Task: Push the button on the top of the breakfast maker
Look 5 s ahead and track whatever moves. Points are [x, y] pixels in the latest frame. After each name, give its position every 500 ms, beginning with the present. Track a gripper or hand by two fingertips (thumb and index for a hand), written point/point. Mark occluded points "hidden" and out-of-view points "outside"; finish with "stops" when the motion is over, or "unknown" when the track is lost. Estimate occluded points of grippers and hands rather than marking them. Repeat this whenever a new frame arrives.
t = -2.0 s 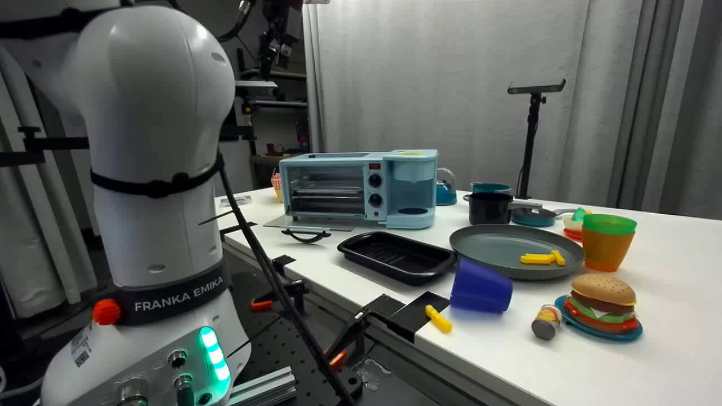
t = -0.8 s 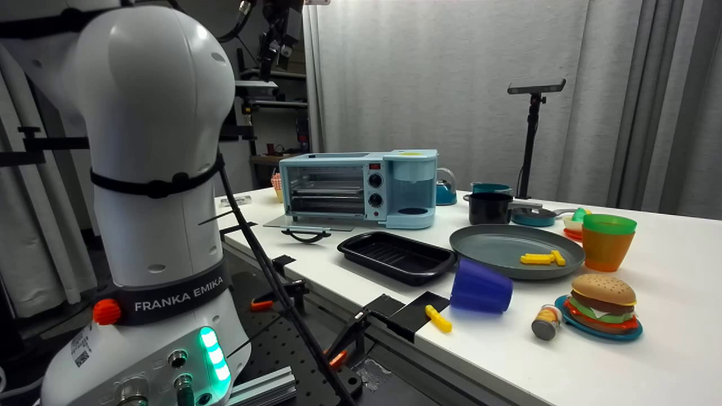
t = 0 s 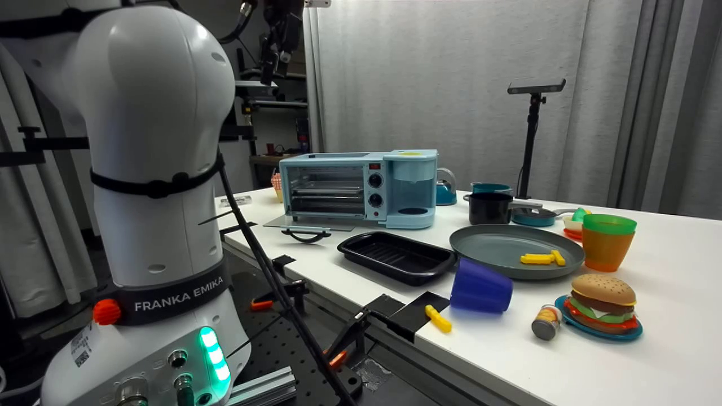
gripper: [283, 74]/[268, 85] [288, 84]/[283, 88] [304, 88]/[304, 88] [325, 82]/[325, 82] [338, 79]/[338, 80] [346, 76]/[346, 76] [349, 77]/[349, 77] [349, 77]/[349, 78] [357, 84]/[357, 85] [366, 94]/[366, 94] [384, 93]/[383, 93]

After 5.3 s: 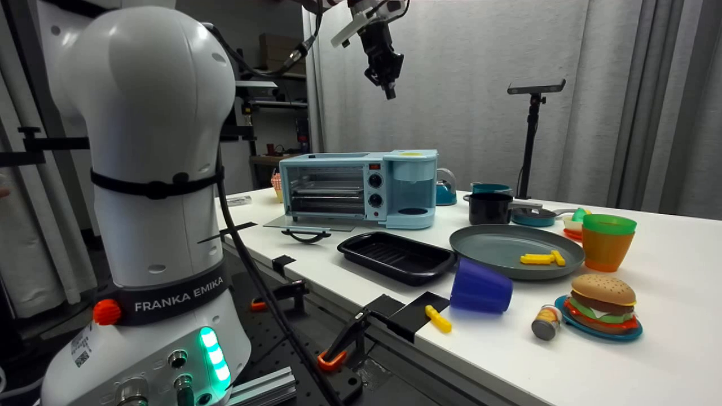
human hand: [9, 192]/[1, 195] [19, 197]/[6, 209] [32, 204]/[18, 215] [33, 205]/[21, 215] [34, 205]/[23, 215] [35, 206]/[26, 216] [32, 215]/[22, 225] [29, 224]/[19, 235] [24, 228]/[14, 241] [21, 227]/[11, 240] [19, 227]/[8, 239]
gripper: [393, 98]/[392, 98] [389, 111]/[388, 111] [391, 115]/[391, 115] [392, 117]/[392, 117] [395, 120]/[395, 120] [399, 124]/[399, 124] [400, 125]/[400, 125] [403, 132]/[402, 132] [405, 139]/[405, 139] stops

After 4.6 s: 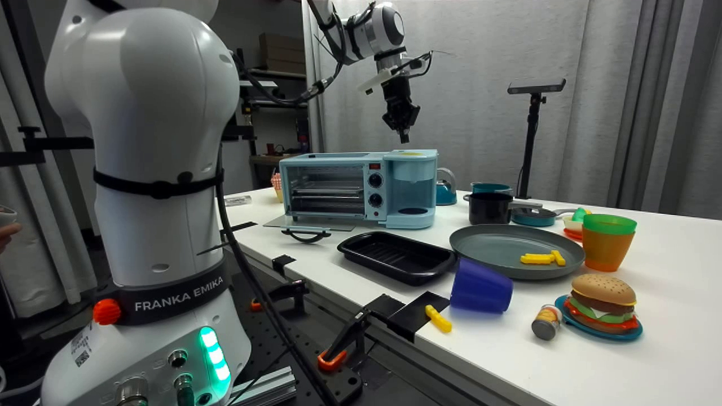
light blue coffee filter holder: [413, 170] [413, 170] [413, 170] [413, 170] [420, 170] [438, 170] stops
human hand: [20, 227]/[10, 239] [19, 227]/[8, 239] [12, 229]/[3, 238] [8, 250]/[0, 257] [8, 270]/[0, 275] outside outside outside outside outside outside
gripper: [406, 143]/[406, 143] [404, 144]/[404, 144] [405, 144]/[404, 144] [405, 145]/[405, 145] [409, 151]/[409, 151] [412, 151]/[412, 151] [394, 140]/[394, 140] [387, 115]/[387, 115] [398, 116]/[398, 116] [403, 122]/[402, 123] [401, 127]/[400, 127]

